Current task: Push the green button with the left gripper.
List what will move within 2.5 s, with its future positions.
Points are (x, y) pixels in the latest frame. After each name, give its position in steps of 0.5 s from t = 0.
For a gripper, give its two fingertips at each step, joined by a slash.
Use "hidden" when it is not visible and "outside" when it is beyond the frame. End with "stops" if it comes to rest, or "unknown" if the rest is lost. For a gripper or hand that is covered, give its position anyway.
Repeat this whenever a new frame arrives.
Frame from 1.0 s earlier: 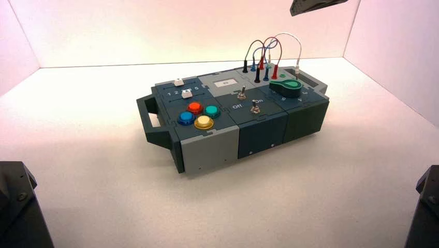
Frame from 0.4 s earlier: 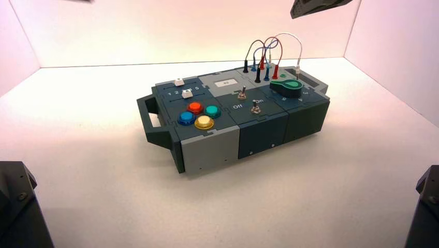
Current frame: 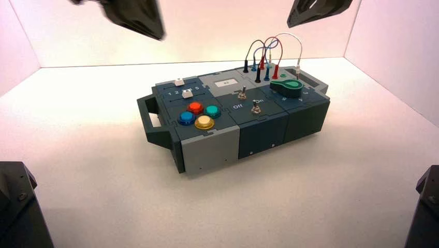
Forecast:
robot's left gripper: (160, 34)/(160, 34) (199, 67)/(199, 67) (201, 80)/(201, 80) (215, 94)/(215, 94) (211, 111)/(211, 111) (215, 115)/(215, 115)

